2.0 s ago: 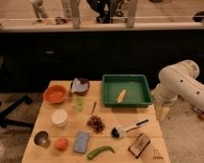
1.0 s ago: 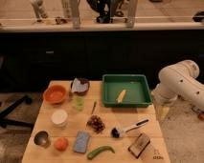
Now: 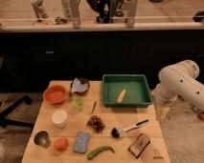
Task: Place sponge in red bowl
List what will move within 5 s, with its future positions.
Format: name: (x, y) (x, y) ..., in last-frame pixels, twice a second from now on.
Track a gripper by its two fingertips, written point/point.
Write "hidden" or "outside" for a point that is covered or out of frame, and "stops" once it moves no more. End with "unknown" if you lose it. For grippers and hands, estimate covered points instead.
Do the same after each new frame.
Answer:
robot's right gripper: (157, 120)/(151, 97) (157, 120)/(151, 97) (153, 124)/(143, 101) (145, 132)/(130, 110) (138, 138)/(120, 118) (136, 139)/(118, 120) (136, 139)/(117, 120) (121, 142)/(100, 126) (110, 148)/(87, 136) (102, 149)/(78, 141) (97, 145)/(72, 142)

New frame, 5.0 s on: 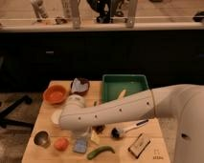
robot's right gripper: (97, 145)/(72, 142) (95, 143)/(71, 141) (93, 143)/(70, 141) (92, 144)/(69, 143) (92, 144)/(70, 144) (92, 143)/(70, 141) (92, 144)/(70, 141) (90, 144)/(73, 142) (84, 144)/(79, 143) (82, 143)/(81, 143) (80, 142)/(79, 142)

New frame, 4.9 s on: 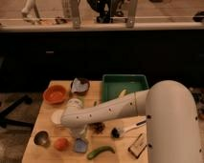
blue sponge: (81, 142) (79, 137) (76, 131) (74, 126) (71, 122) (68, 116) (63, 111) (62, 106) (61, 104) (60, 103) (59, 100)
robot's right gripper: (81, 143)/(80, 143) (77, 138)/(76, 138) (75, 132)/(74, 132) (74, 127)/(72, 127) (72, 122)/(70, 123) (69, 118)/(67, 118) (64, 113)/(62, 113) (62, 108)/(61, 108) (61, 104)/(60, 104) stops

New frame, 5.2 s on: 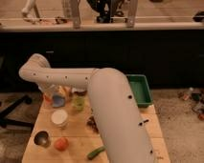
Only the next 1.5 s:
blue sponge: (58, 98) (59, 94) stops
robot's right gripper: (59, 100)/(57, 100) (59, 95)/(58, 95) stops

